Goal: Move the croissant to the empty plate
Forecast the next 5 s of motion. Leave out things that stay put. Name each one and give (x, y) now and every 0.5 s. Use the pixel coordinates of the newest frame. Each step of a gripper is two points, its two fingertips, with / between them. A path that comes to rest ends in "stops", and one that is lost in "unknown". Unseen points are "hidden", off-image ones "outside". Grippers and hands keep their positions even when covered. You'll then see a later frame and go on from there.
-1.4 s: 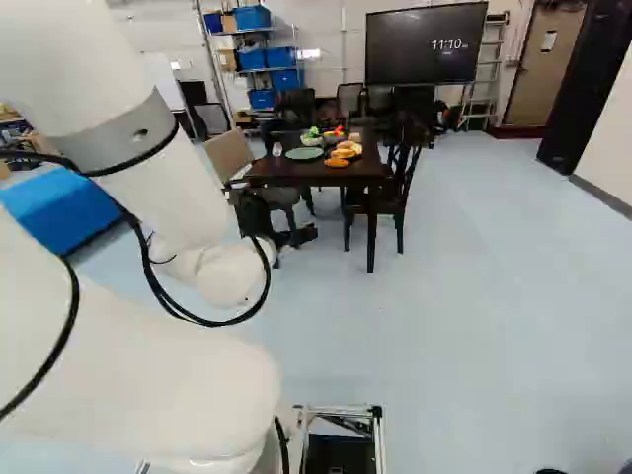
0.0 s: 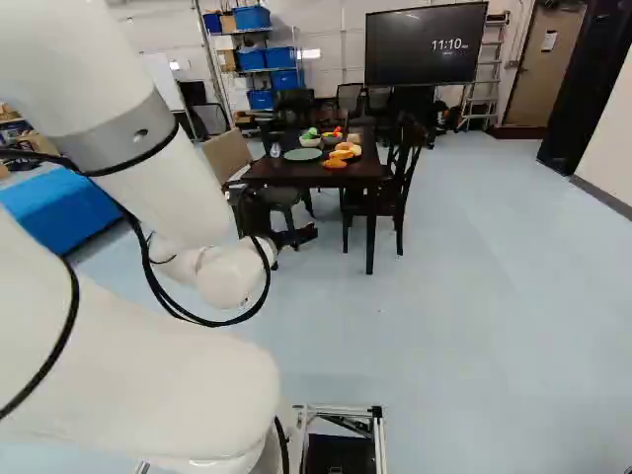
golden brown croissant: (335, 164) (332, 166) (329, 167) (326, 169) (325, 171) (324, 174) (321, 177) (317, 181) (314, 184) (310, 187) (307, 190)

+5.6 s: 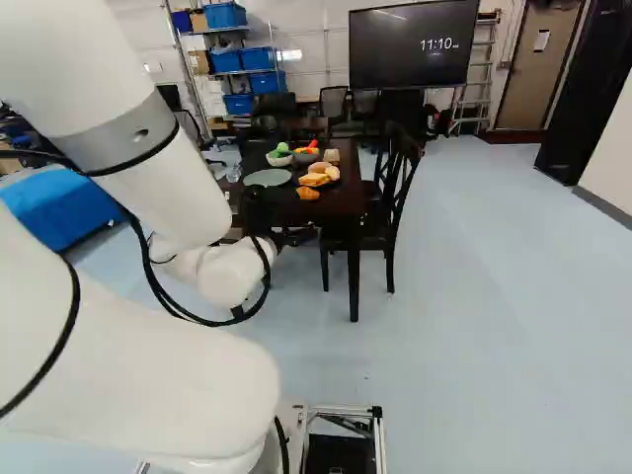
golden brown croissant: (305, 194) (303, 197) (302, 201) (299, 205) (296, 209) (294, 213) stops
black gripper with orange tips: (296, 199)/(315, 226) (296, 199)/(315, 226) (296, 199)/(315, 226) (296, 199)/(315, 226) (296, 199)/(315, 226) (296, 199)/(315, 226) (296, 199)/(315, 226) (296, 193)/(314, 221) (295, 179)/(314, 207) (294, 165)/(315, 193) (290, 156)/(315, 182)

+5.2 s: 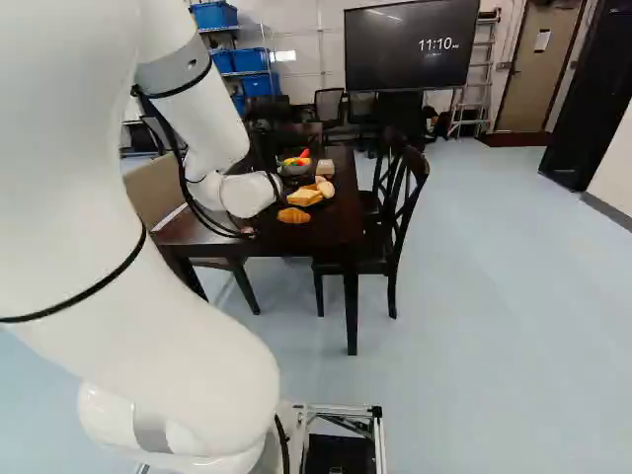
black gripper with orange tips: (287, 154)/(314, 180) (279, 160)/(309, 176) (270, 171)/(304, 176) (265, 183)/(306, 183) (269, 188)/(310, 187) (270, 195)/(311, 193) (270, 200)/(311, 196) (270, 205)/(314, 192) (271, 210)/(310, 192) (273, 214)/(305, 197) (274, 218)/(300, 203)

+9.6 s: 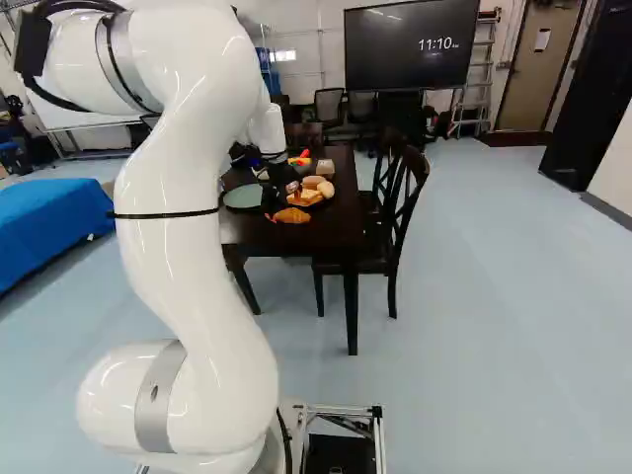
golden brown croissant: (293, 216) (293, 216) (293, 216) (293, 216) (293, 216) (293, 216) (293, 216) (293, 216) (293, 210) (292, 202) (288, 194)
black gripper with orange tips: (275, 222)/(299, 198) (275, 225)/(300, 199) (276, 226)/(299, 203) (279, 225)/(297, 207) (281, 224)/(295, 210) (282, 223)/(294, 210) (282, 223)/(294, 210) (282, 223)/(294, 209) (281, 217)/(292, 203) (279, 208)/(291, 194) (276, 200)/(287, 187)

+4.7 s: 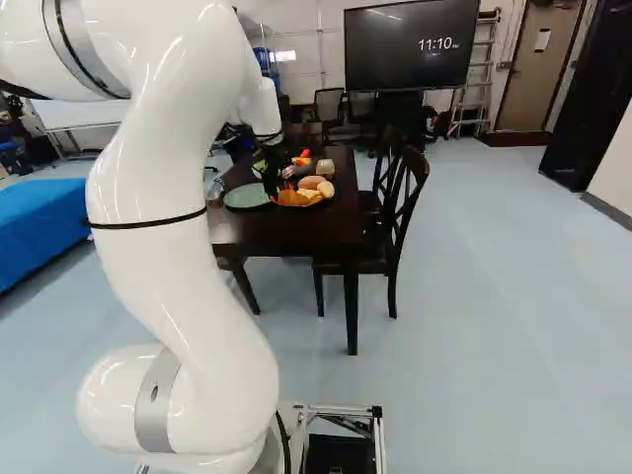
golden brown croissant: (291, 199) (286, 191) (280, 184) (274, 178) (265, 177) (258, 178) (256, 184) (257, 190) (257, 193) stops
black gripper with orange tips: (278, 204)/(290, 191) (274, 197)/(285, 184) (269, 190)/(280, 177) (262, 184)/(274, 172) (253, 183)/(264, 171) (247, 185)/(258, 173) (247, 190)/(257, 179) (246, 195)/(258, 182) (243, 196)/(258, 180) (239, 197)/(259, 178) (233, 194)/(255, 174)

